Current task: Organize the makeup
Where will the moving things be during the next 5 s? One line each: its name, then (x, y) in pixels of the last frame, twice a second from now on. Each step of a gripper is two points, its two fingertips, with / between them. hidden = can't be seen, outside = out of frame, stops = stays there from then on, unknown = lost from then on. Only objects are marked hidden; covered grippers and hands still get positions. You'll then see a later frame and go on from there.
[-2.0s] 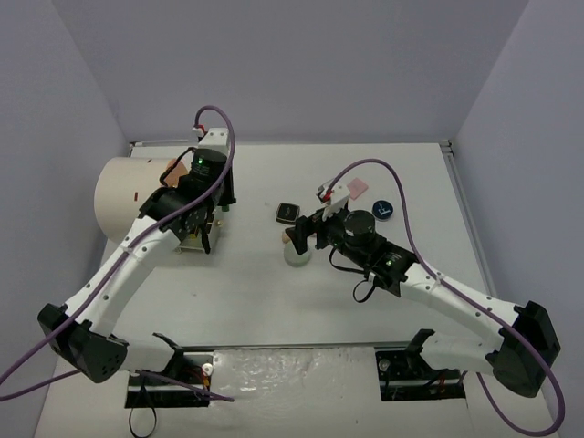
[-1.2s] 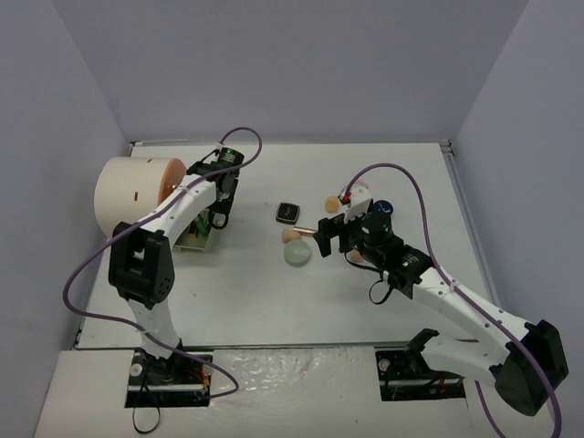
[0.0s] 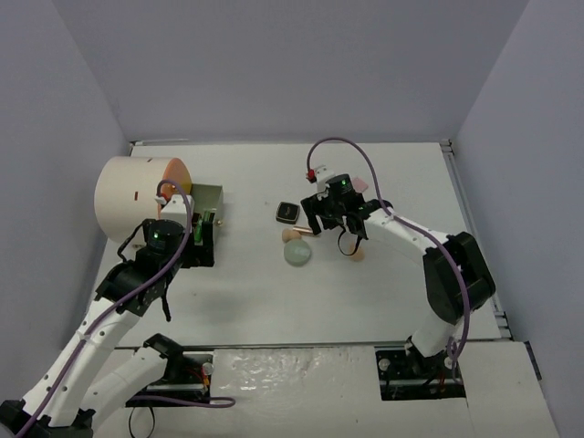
black square compact: (287, 213) (287, 213) (289, 197) (292, 170) stops
rose gold lipstick tube: (306, 231) (306, 231) (309, 232) (312, 228) (309, 217) hidden hidden hidden hidden hidden hidden
robot's left gripper: (170, 243)/(209, 245) (167, 243)/(206, 243) (171, 243)/(209, 245) (179, 242)/(216, 244) (221, 219)/(253, 216) (260, 210)/(292, 209) (285, 208)/(292, 208) (251, 194)/(259, 195) (195, 195)/(202, 196) (189, 199)/(209, 203) (219, 196)/(240, 204)
robot's right gripper: (310, 225)/(330, 213) (308, 240)/(324, 228) (311, 236)/(316, 231) (326, 238)/(330, 234) (298, 230)/(303, 226) (283, 228)/(288, 224) (284, 229)/(288, 225) (286, 239)/(311, 222) (299, 240)/(328, 222) (305, 240)/(334, 223) (317, 237)/(348, 221)

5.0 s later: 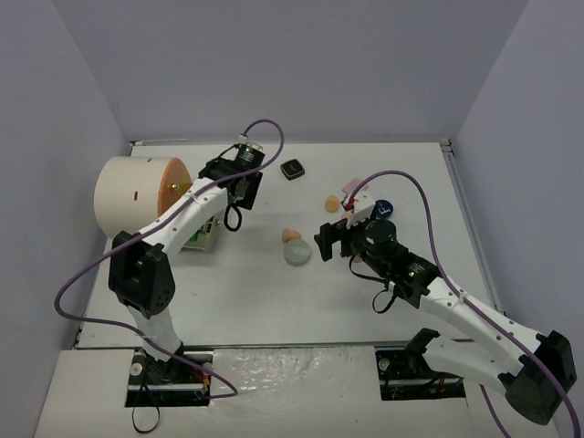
grey-green drawer: (197, 218) (197, 218) (192, 218) (184, 217) (175, 216) hidden hidden hidden hidden hidden hidden
robot's left gripper: (217, 195)/(238, 202) (222, 214)/(230, 219) (219, 216)/(226, 221) (212, 215)/(220, 220) (198, 215)/(207, 221) (187, 213)/(204, 223) (196, 210)/(212, 218) (184, 193)/(196, 200) (180, 194)/(191, 201) (179, 198)/(189, 205) (180, 200)/(186, 205)
robot's right gripper: (315, 236)/(346, 221) (327, 237)/(360, 224) (328, 240)/(360, 226) stops

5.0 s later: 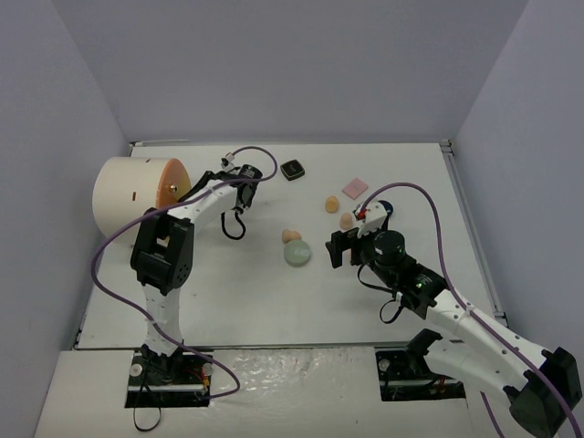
yellow drawer: (164, 205) (173, 205) (182, 204) (189, 205) stops
pale green round compact: (297, 253) (297, 253) (297, 253) (297, 253) (297, 253) (297, 253) (297, 253) (297, 253) (297, 253) (290, 244) (246, 217)
robot's left gripper: (180, 200)/(186, 205) (185, 203)/(189, 206) (206, 203)/(210, 206) (216, 204)/(220, 207) (217, 201)/(232, 211) (244, 203)/(276, 213) (277, 235)/(310, 244) (281, 248)/(312, 257) (285, 252)/(311, 258) (278, 251)/(302, 257) (222, 196)/(252, 196)
robot's right gripper: (327, 243)/(359, 229) (327, 242)/(359, 229) (327, 241)/(358, 228) (327, 241)/(359, 228) (328, 241)/(360, 227) (340, 235)/(374, 222) (361, 235)/(397, 224) stops

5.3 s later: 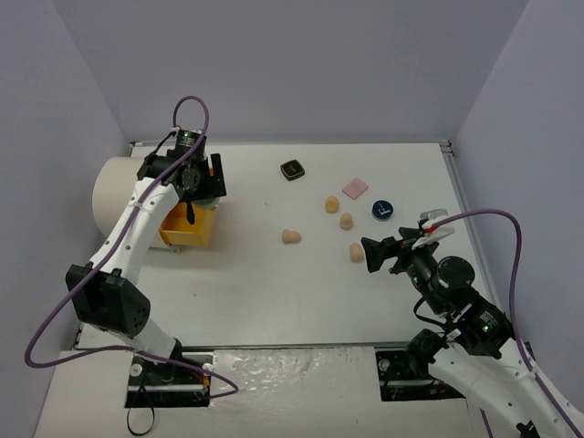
pale green round compact: (206, 195) (195, 194) (192, 192) (192, 192) (192, 192) (192, 192) (192, 192) (192, 192) (192, 192) hidden hidden
navy round jar: (382, 210) (382, 210) (382, 210) (382, 210) hidden hidden (382, 210) (382, 210) (339, 205) (284, 220) (276, 227)
robot's left gripper: (191, 198)/(219, 195) (180, 201)/(207, 195) (179, 204)/(211, 197) (185, 203)/(217, 196) (197, 188)/(230, 184) (187, 195)/(223, 196) (173, 193)/(211, 193) (173, 194)/(211, 193) (190, 197)/(226, 198) (235, 209)/(266, 212) (254, 230)/(280, 230)
robot's right gripper: (362, 238)/(398, 227) (360, 238)/(396, 228) (359, 238)/(395, 228) (356, 236)/(392, 228) (364, 207)/(399, 211) (371, 201)/(402, 207) (367, 210)/(396, 213) (370, 210)/(389, 212) (332, 202)/(352, 198) (271, 236)/(286, 218) (265, 240)/(278, 220)

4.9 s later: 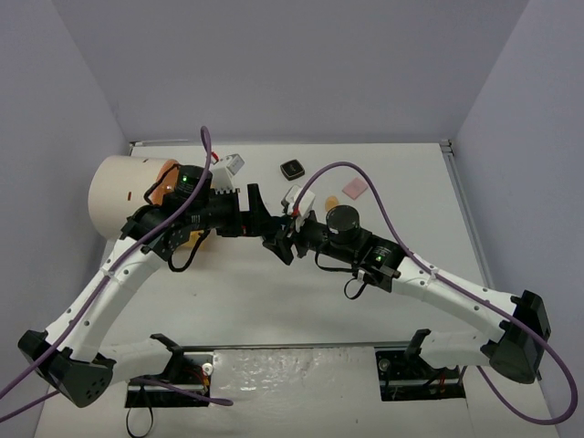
navy round jar: (276, 227) (276, 225) (270, 227) hidden hidden hidden (190, 211) hidden hidden hidden hidden
robot's left gripper: (252, 228)/(279, 228) (272, 228)/(283, 228) (271, 231)/(279, 231) (203, 200)/(213, 200) (180, 200)/(189, 199) (186, 210)/(199, 205) (174, 209)/(203, 195) (175, 201)/(201, 192) (167, 223)/(199, 219) (161, 223)/(196, 218) (159, 223)/(195, 218)
robot's right gripper: (264, 241)/(278, 220) (263, 238)/(277, 216) (262, 244)/(283, 213) (295, 238)/(323, 211) (311, 236)/(341, 212) (311, 237)/(341, 214) (313, 238)/(343, 215) (334, 209)/(369, 199) (344, 179)/(376, 182) (342, 179)/(369, 187) (347, 185)/(365, 192)

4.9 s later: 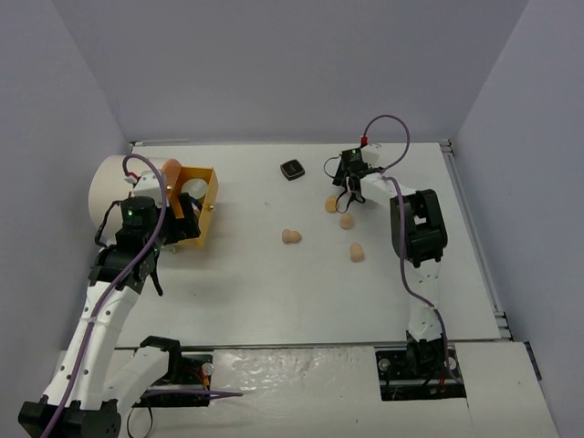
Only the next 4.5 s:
pink square palette: (352, 187) hidden (302, 179) (266, 221) (260, 230) (260, 231) (246, 224) (210, 212) (186, 207) (179, 215)
robot's left gripper: (159, 223)/(195, 218) (166, 222)/(201, 218) (187, 210)/(218, 205) (211, 211)/(235, 201) (245, 222)/(266, 216) (256, 221)/(260, 220) (250, 218)/(254, 217) (186, 188)/(191, 187) (178, 190)/(183, 190) (164, 192)/(191, 189)
robot's right gripper: (343, 184)/(367, 192) (345, 189)/(359, 193) (303, 180)/(319, 173) (262, 229)/(270, 213) (256, 240)/(262, 222) (256, 240)/(263, 222) (257, 248)/(271, 213) (298, 239)/(321, 209) (304, 239)/(329, 212) (306, 237)/(333, 210)

